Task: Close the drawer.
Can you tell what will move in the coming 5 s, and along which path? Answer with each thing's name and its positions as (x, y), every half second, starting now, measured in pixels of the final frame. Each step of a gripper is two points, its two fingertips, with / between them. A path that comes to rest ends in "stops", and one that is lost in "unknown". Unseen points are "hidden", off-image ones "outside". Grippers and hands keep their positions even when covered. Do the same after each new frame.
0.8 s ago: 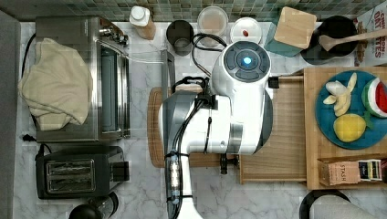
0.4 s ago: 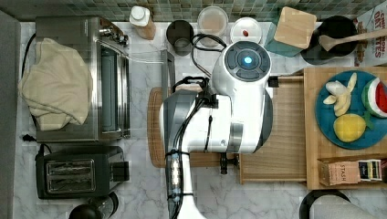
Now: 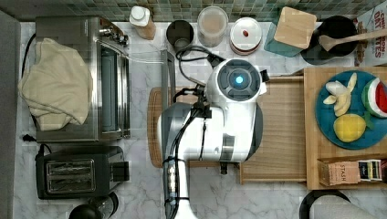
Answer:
wooden drawer with black handle: (273, 129) (273, 129) (273, 129) (273, 129) (273, 129) (274, 129) (278, 129) (298, 129) (319, 129) (338, 128) (338, 128)
gripper: (217, 103)/(212, 100) (208, 116)/(203, 115) (198, 125)/(193, 124) (199, 129)/(194, 128) (204, 126)/(199, 125) (218, 124)/(213, 124) (223, 124)/(218, 125) (237, 124)/(233, 124) (267, 125)/(262, 125) (284, 123)/(279, 123) (284, 123)/(279, 124)

